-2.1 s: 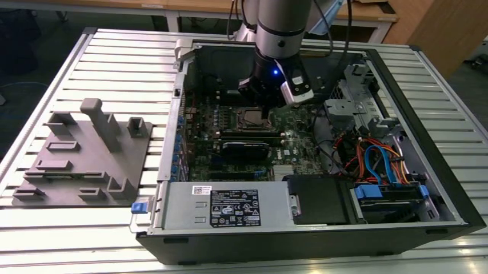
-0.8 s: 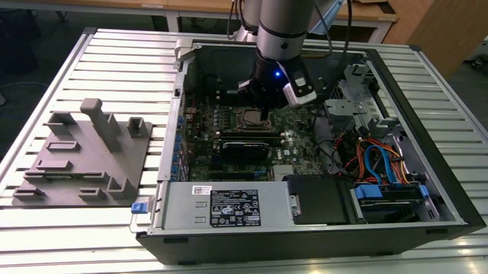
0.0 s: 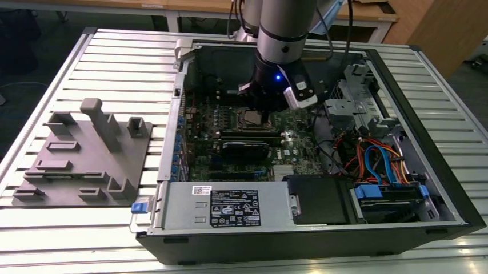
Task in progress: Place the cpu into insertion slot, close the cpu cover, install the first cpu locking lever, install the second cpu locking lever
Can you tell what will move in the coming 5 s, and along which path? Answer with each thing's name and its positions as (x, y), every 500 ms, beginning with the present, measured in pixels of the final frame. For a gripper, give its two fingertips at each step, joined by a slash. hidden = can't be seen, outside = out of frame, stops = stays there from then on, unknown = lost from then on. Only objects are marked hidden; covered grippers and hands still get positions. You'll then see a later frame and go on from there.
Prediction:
metal cpu locking lever: (267, 122) (265, 122) (263, 123) (260, 124) (258, 124) stops
gripper: (261, 132)/(261, 132) (257, 133)/(257, 133) (255, 134)/(255, 134) (250, 134)/(250, 134) (249, 135)/(249, 135) (249, 137)/(249, 137) (249, 138)/(249, 138) (247, 137)/(247, 137) (244, 137)/(244, 137) stops

